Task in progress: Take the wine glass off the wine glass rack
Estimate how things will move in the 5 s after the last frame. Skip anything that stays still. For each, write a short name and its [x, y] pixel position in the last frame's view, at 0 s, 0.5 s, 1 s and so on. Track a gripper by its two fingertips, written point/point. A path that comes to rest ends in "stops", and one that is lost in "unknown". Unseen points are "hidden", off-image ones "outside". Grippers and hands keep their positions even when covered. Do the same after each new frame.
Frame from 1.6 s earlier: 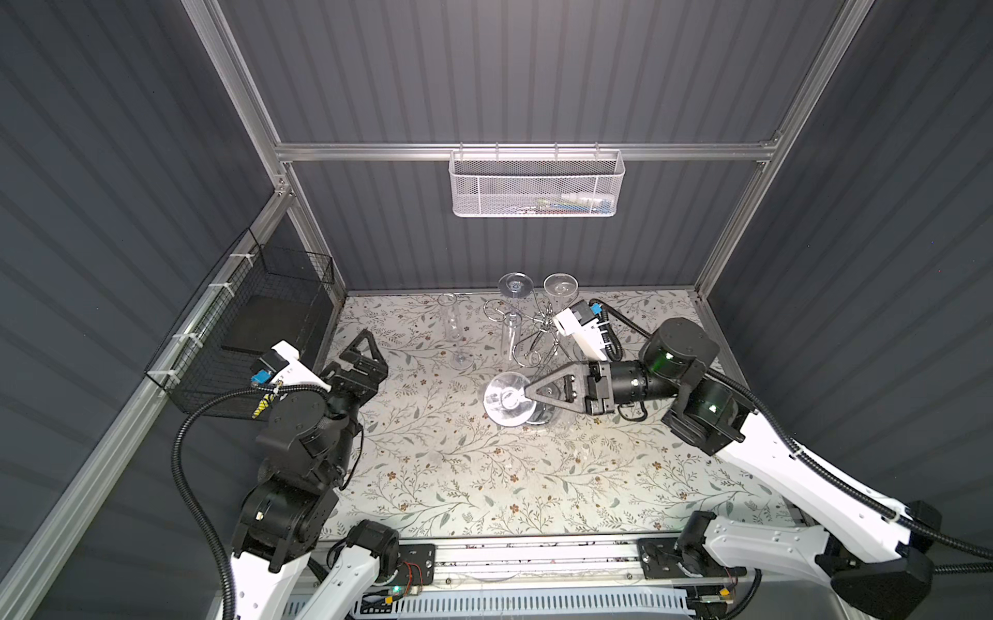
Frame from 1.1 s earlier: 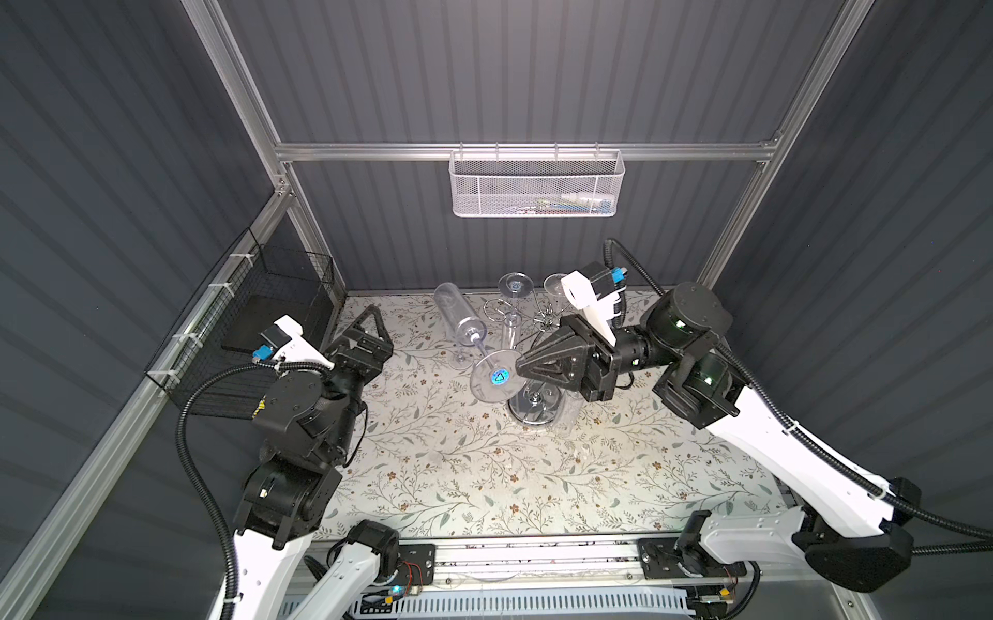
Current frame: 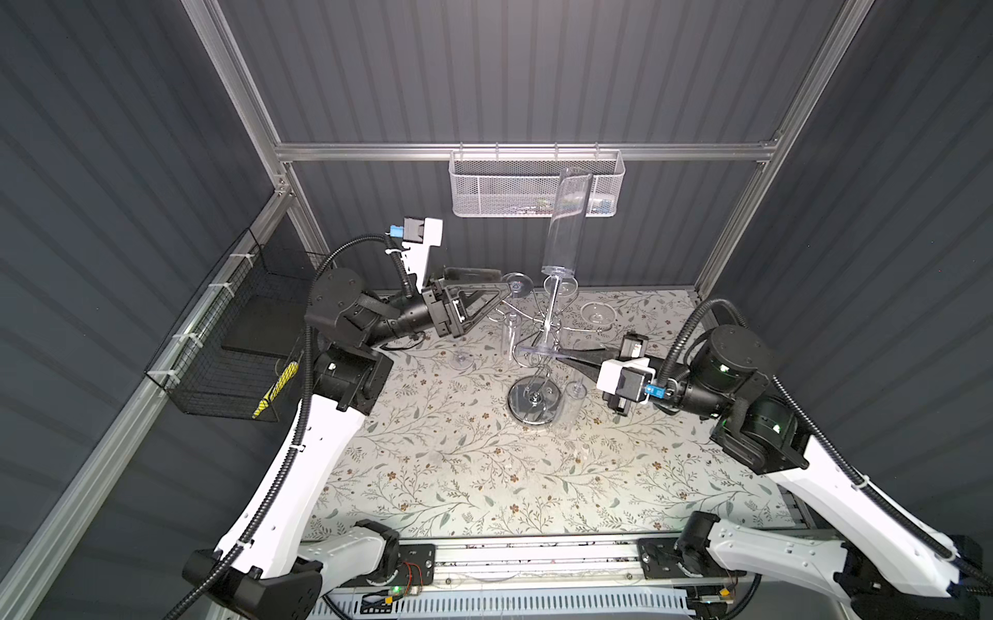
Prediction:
clear champagne flute: [560, 263] [552, 268] [544, 272] [541, 273] [541, 273] [540, 274] [533, 272] [526, 269] [523, 267] [529, 268] [535, 269]
robot's left gripper: [501, 275]/[508, 287] [535, 305]/[539, 321] [541, 313]/[545, 325] [547, 319]/[549, 325] [547, 317]/[548, 319] [546, 318]/[547, 320] [532, 306]/[534, 308] [519, 309]/[522, 312] [521, 304]/[523, 308] [527, 305]/[529, 309] [532, 306]/[534, 310]
robot's right gripper: [558, 356]/[559, 351] [551, 360]/[552, 356] [550, 364]/[551, 359] [548, 364]/[549, 359] [547, 364]/[548, 360] [540, 386]/[554, 328] [550, 349]/[589, 290] [565, 305]/[610, 253] [561, 291]/[589, 252] [533, 278]/[553, 244] [525, 262]/[542, 234]

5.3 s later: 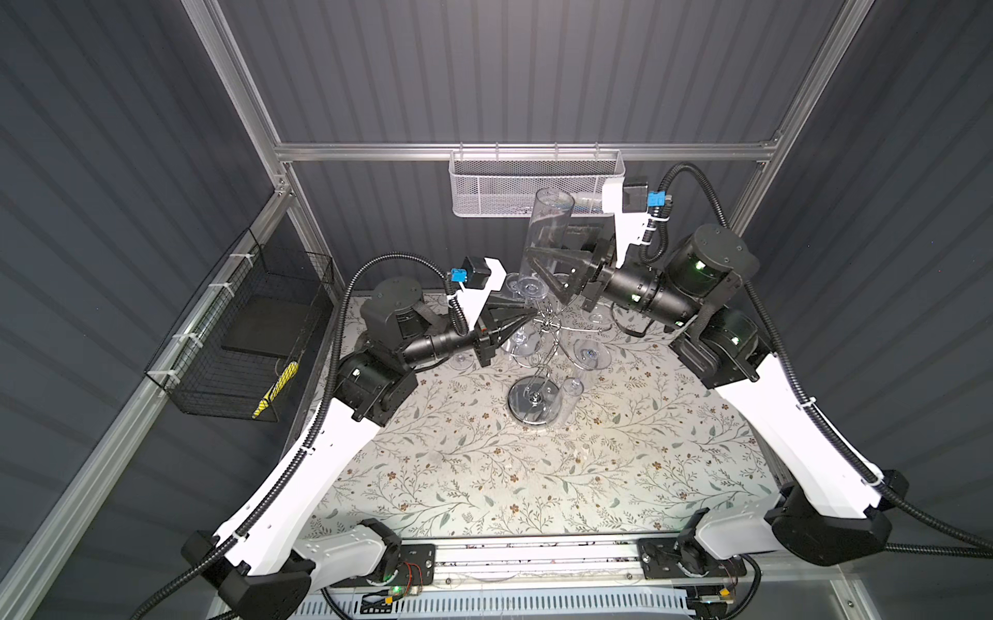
clear champagne flute: [538, 270] [543, 270] [545, 273] [577, 257] [635, 245] [666, 263] [660, 290] [649, 300] [643, 307] [644, 312] [645, 315]
robot's left gripper: [534, 308]/[536, 312] [537, 310]/[539, 314] [531, 300]/[544, 319] [508, 298]/[532, 332] [472, 306]/[504, 335] [458, 304]/[493, 327] [433, 301]/[473, 311] [432, 296]/[474, 301] stops
robot's right gripper: [526, 253]/[541, 230] [529, 244]/[539, 228] [530, 247]/[540, 231] [568, 231]/[580, 214] [627, 215]/[647, 203] [663, 237]/[685, 231] [648, 269]/[667, 265] [639, 279]/[657, 276] [638, 286]/[656, 284] [637, 293]/[655, 291] [639, 295]/[657, 294]

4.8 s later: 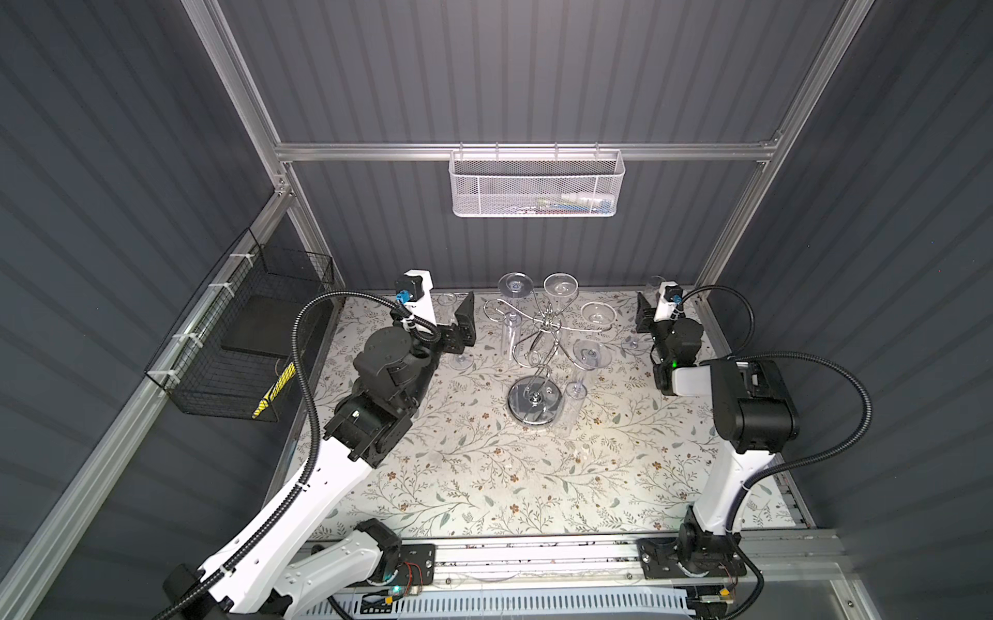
robot's left gripper: [429, 291]/[472, 295] [426, 293]/[469, 297] [420, 299]/[464, 302] [400, 309]/[447, 313] [403, 313]/[451, 321] [415, 316]/[461, 324] [411, 319]/[457, 326] [415, 324]/[460, 329] stops
robot's right gripper: [638, 294]/[656, 293] [635, 298]/[661, 297] [635, 301]/[672, 300] [671, 290]/[713, 299] [696, 312]/[735, 334] [640, 339]/[660, 356] [624, 346]/[637, 363] [613, 344]/[621, 362] [604, 345]/[608, 363] [599, 345]/[600, 356] [598, 345]/[599, 353]

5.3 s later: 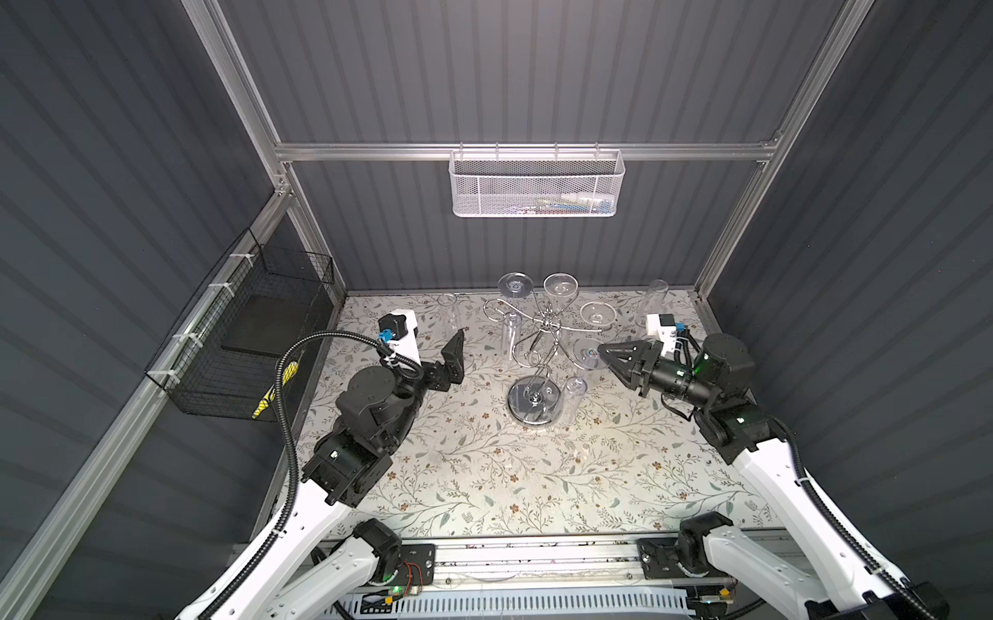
clear champagne flute: [577, 383] [583, 381] [586, 375] [585, 373] [582, 371] [573, 368] [568, 367] [574, 374] [568, 379] [562, 370] [577, 360]
robot's left gripper: [419, 328]/[462, 332] [417, 329]/[460, 334] [417, 330]/[460, 334] [417, 330]/[460, 334] [418, 331]/[461, 335] [417, 331]/[460, 335] [412, 332]/[456, 336] [412, 334]/[456, 338] [411, 335]/[455, 339] [406, 337]/[450, 341] [401, 340]/[446, 343]
robot's right gripper: [599, 347]/[600, 354] [601, 351]/[601, 354] [602, 351]/[602, 353] [608, 345]/[607, 347] [606, 341]/[605, 344] [592, 329]/[591, 331] [598, 330]/[597, 333] [604, 339]/[603, 342] [589, 347]/[588, 350] [583, 332]/[582, 335] [595, 325]/[594, 328]

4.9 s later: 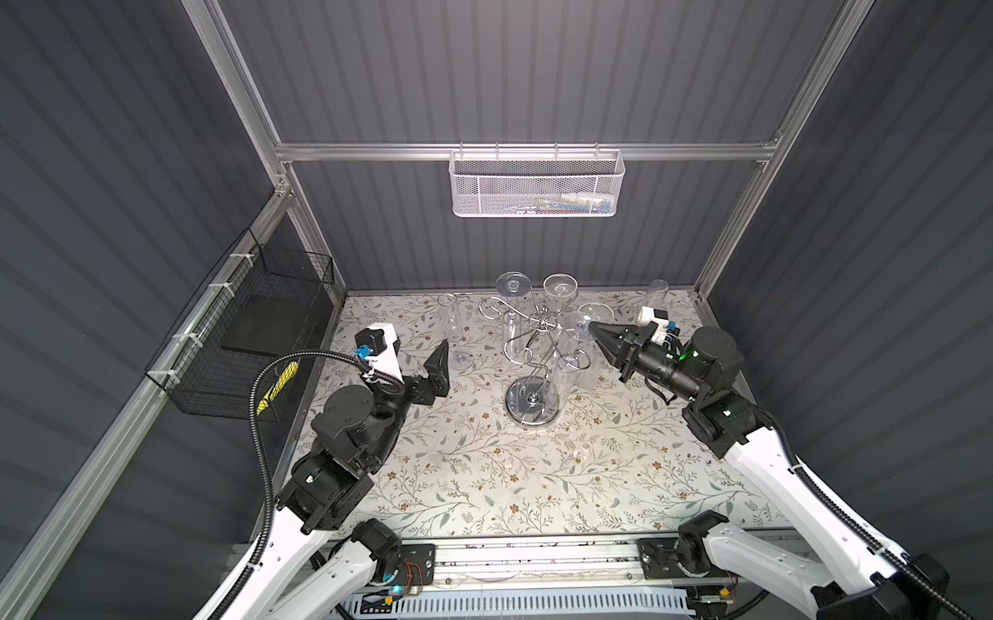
clear champagne flute: [571, 358] [599, 370] [652, 352] [656, 319] [627, 295] [578, 301] [551, 307] [544, 307] [536, 307] [532, 306] [525, 302]
robot's left gripper: [401, 340]/[447, 343] [400, 340]/[446, 344] [405, 336]/[450, 340] [424, 321]/[469, 330] [483, 309]/[517, 327] [528, 317]/[541, 334] [542, 332]/[548, 344] [549, 340]/[551, 350] stops
robot's right gripper: [591, 324]/[590, 327] [619, 335]/[618, 338] [664, 343]/[664, 345] [671, 321]/[673, 321] [623, 340]/[624, 336] [587, 387]/[587, 381] [564, 391]/[564, 385] [551, 391]/[551, 386] [546, 393]/[546, 388] [544, 389]/[545, 384] [542, 409]/[545, 358]

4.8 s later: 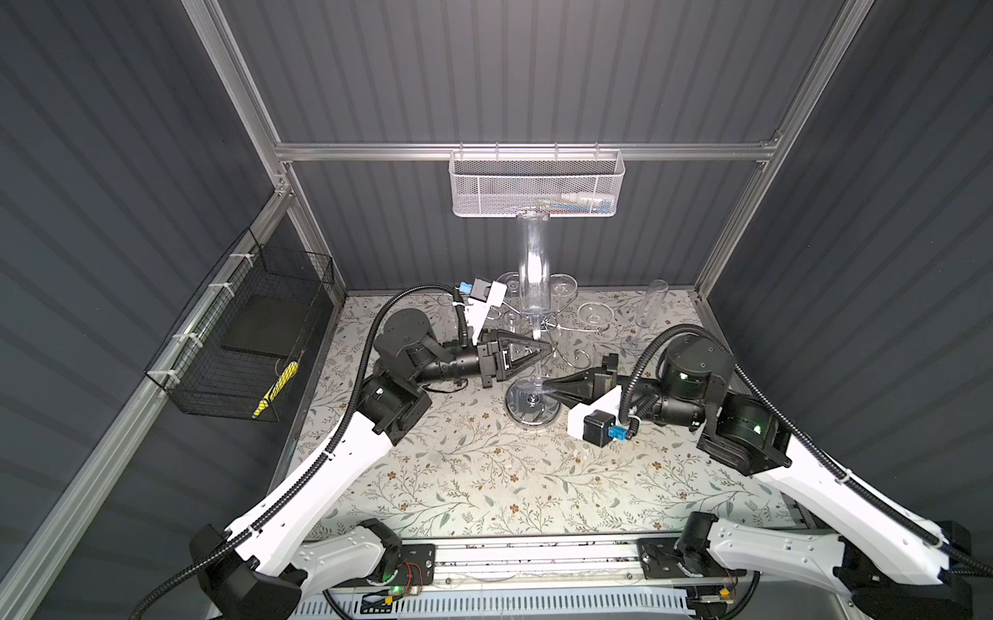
clear champagne flute: [532, 304] [515, 299] [503, 293] [500, 293] [501, 294] [504, 297] [508, 308] [511, 310] [514, 312] [515, 314] [532, 314]
robot's left gripper: [550, 347]/[550, 349] [533, 339]/[535, 341] [513, 334]/[516, 337] [498, 328]/[501, 331] [498, 330]/[501, 333] [499, 332]/[502, 336] [502, 343]/[505, 346] [504, 345]/[507, 348] [505, 345]/[508, 349] [501, 337]/[512, 350] [480, 328]/[503, 353]
robot's right gripper: [544, 390]/[544, 383] [545, 403]/[563, 340] [576, 326]/[619, 272] [546, 286]/[580, 244] [502, 295]/[532, 262] [497, 292]/[523, 262] [501, 290]/[525, 267] [501, 293]/[522, 273] [504, 285]/[519, 272] [503, 289]/[518, 276] [521, 286]/[537, 271]

